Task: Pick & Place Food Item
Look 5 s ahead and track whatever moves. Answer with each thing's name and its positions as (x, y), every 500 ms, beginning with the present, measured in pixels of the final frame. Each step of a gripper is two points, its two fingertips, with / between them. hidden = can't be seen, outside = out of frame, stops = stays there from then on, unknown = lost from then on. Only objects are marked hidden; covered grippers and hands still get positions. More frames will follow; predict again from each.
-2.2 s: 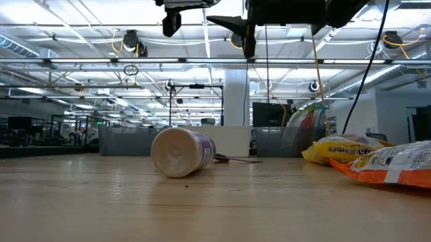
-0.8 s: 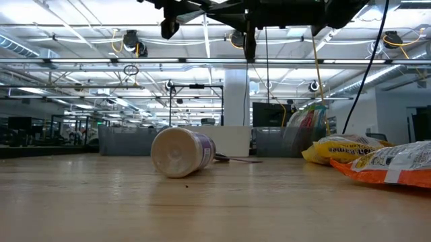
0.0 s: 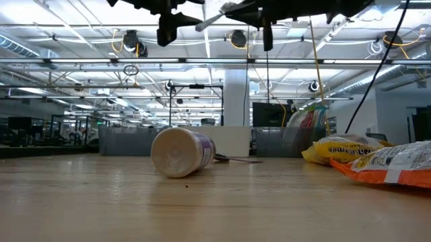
silver spoon: (215, 18) (216, 24) (218, 27) (218, 26) (217, 26) (216, 26) (216, 26) (213, 29) (192, 27) (166, 22) (149, 45)
robot's left gripper: (201, 23)/(203, 3) (204, 20)/(209, 11) (209, 30)/(214, 28) (211, 34)/(217, 33) (209, 33)/(214, 34) (209, 34)/(211, 34) (209, 34)/(210, 34) (208, 36)/(209, 36) (177, 25)/(177, 24) (159, 20)/(159, 19) (135, 62)/(135, 61)
robot's right gripper: (226, 14)/(226, 14) (234, 28)/(234, 28) (235, 26)/(235, 26) (235, 23)/(235, 23) (236, 23)/(236, 23) (236, 23)/(236, 23) (235, 22)/(236, 23) (233, 8)/(236, 21) (239, 6)/(243, 20) (240, 14)/(245, 27) (241, 29)/(248, 40)

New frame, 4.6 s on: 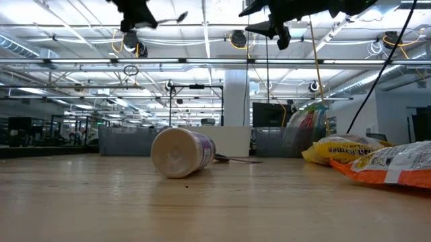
silver spoon: (161, 22) (146, 51) (131, 80) (135, 107) (134, 120) (133, 131) hidden hidden hidden hidden hidden
robot's left gripper: (157, 28)/(158, 26) (127, 68)/(128, 67) (121, 91)/(122, 90) (132, 112)/(133, 112) (124, 124)/(125, 124) (128, 134)/(128, 134) (130, 142)/(131, 142) (132, 143)/(133, 143) (130, 144)/(131, 144) (131, 152)/(131, 152) (129, 153)/(132, 153)
robot's right gripper: (240, 15)/(245, 28) (242, 33)/(249, 43) (244, 53)/(250, 63) (250, 63)/(254, 74) stops

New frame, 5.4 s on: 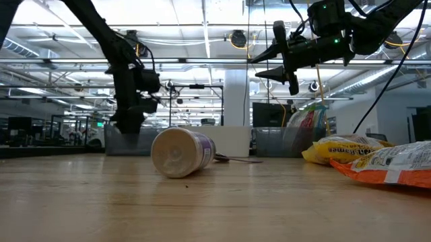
robot's left gripper: (131, 145)/(135, 144) (138, 96)/(144, 94) (126, 24)/(131, 16) (98, 17)/(100, 6) (116, 58)/(118, 45) (136, 69)/(136, 55) (156, 68)/(158, 53) (199, 62)/(203, 49) (203, 62)/(208, 49) (205, 54)/(209, 40) (189, 88)/(192, 75)
robot's right gripper: (251, 62)/(255, 74) (251, 62)/(255, 74) (252, 63)/(255, 75) (253, 63)/(258, 75) (245, 70)/(250, 82) (242, 74)/(248, 86) (240, 75)/(245, 87) (240, 76)/(245, 88) (236, 74)/(240, 86) stops

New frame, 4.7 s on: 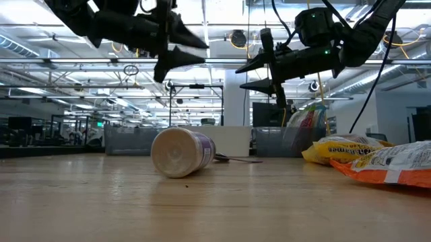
iridescent spoon: (230, 159) (230, 159) (230, 159) (230, 159) (230, 159) (230, 154) (227, 130) (224, 97) (223, 53) (228, 42) (237, 42)
robot's left gripper: (205, 60)/(208, 46) (169, 105)/(174, 90) (147, 130)/(157, 115) (154, 145)/(165, 130) (170, 156)/(181, 140) (173, 155)/(184, 140) (180, 145)/(180, 144) (202, 85)/(202, 85) (191, 49)/(191, 48) (203, 32)/(203, 32) (213, 31)/(213, 31)
robot's right gripper: (236, 73)/(240, 86) (236, 73)/(240, 86) (236, 73)/(240, 86) (236, 74)/(240, 87) (236, 75)/(240, 88) (236, 75)/(240, 88) (236, 75)/(240, 88) (238, 34)/(237, 48) (235, 3)/(234, 16) (224, 14)/(225, 27) (221, 24)/(222, 36)

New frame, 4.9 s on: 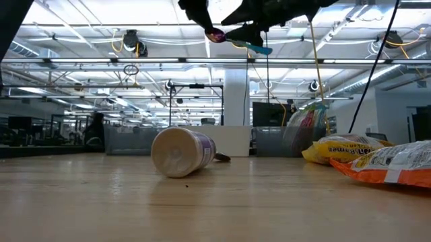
iridescent spoon: (236, 42) (238, 42) (242, 41) (240, 42) (248, 20) (246, 8) (256, 3) (257, 3) (259, 3) (258, 4) (250, 9)
robot's left gripper: (212, 32)/(212, 32) (214, 31)/(214, 31) (216, 31)/(216, 30) (208, 22)/(211, 19) (203, 17)/(209, 10) (240, 21)/(244, 9) (248, 12)/outside (254, 13)/outside (258, 14)/(261, 3) (259, 10)/(259, 10) (252, 18)/(252, 17)
robot's right gripper: (222, 23)/(223, 35) (220, 32)/(221, 40) (219, 37)/(219, 37) (221, 38)/(221, 38) (240, 15)/(240, 15) (240, 0)/(240, 0) outside outside outside outside outside

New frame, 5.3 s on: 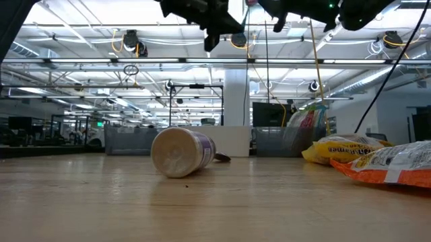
iridescent spoon: (245, 11) (231, 31) (219, 42) (213, 46) (212, 49) (212, 52) (213, 56) (215, 60) (215, 59) (212, 51) (211, 50)
robot's left gripper: (242, 29)/(242, 29) (213, 50)/(213, 50) (196, 59)/(196, 58) (186, 62)/(186, 62) (186, 62)/(186, 62) (188, 62)/(188, 61) (191, 74)/(191, 69) (201, 55)/(201, 57) (205, 51)/(207, 53) (200, 55)/(204, 57) (201, 56)/(203, 57)
robot's right gripper: outside (257, 2)/(254, 17) (245, 8)/(243, 23) (232, 22)/(231, 35) (232, 29)/(232, 39) (232, 39)/(232, 40) (236, 51)/(236, 52) (239, 55)/(239, 55) (240, 57)/(240, 57) (236, 48)/(236, 48) (236, 48)/(236, 48)

